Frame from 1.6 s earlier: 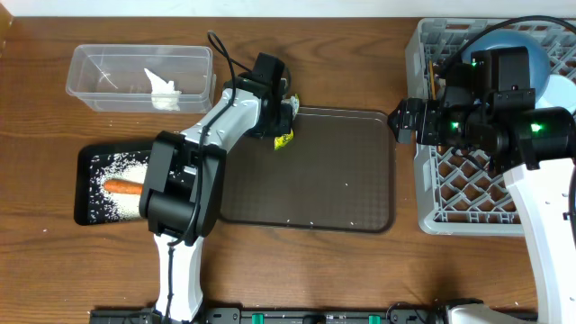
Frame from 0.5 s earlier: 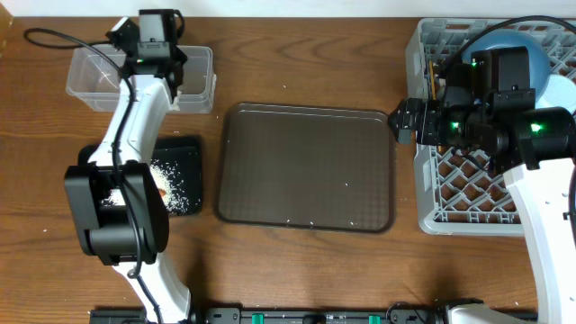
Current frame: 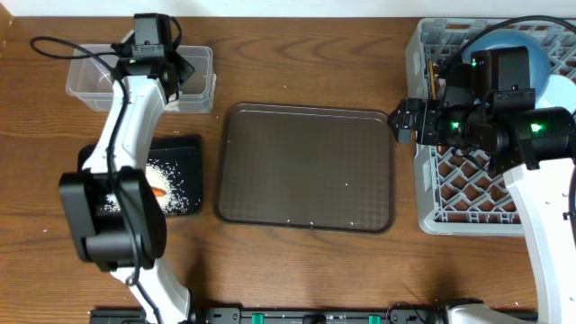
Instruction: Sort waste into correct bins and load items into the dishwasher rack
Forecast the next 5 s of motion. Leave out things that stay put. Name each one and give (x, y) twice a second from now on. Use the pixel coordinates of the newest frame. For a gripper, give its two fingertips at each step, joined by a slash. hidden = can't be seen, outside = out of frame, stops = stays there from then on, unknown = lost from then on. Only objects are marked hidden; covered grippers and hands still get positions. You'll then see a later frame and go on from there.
robot's left gripper: (161, 87)/(179, 68) (154, 146)/(176, 125) (130, 231)/(171, 190) (127, 235)/(169, 193) (133, 247)/(175, 208) (173, 200)/(214, 191) (180, 192)/(219, 188) (168, 185)/(207, 180) (163, 186)/(205, 181) stops

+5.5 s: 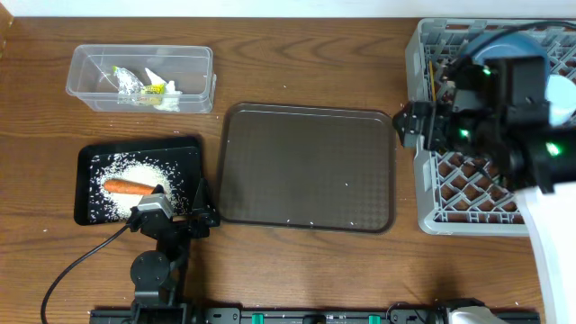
robot's right gripper: (395, 120)/(443, 123) (442, 175)/(499, 167) (445, 189)/(501, 186) (420, 183)/(468, 175) (421, 183)/(467, 184) (426, 184)/(476, 184) stops

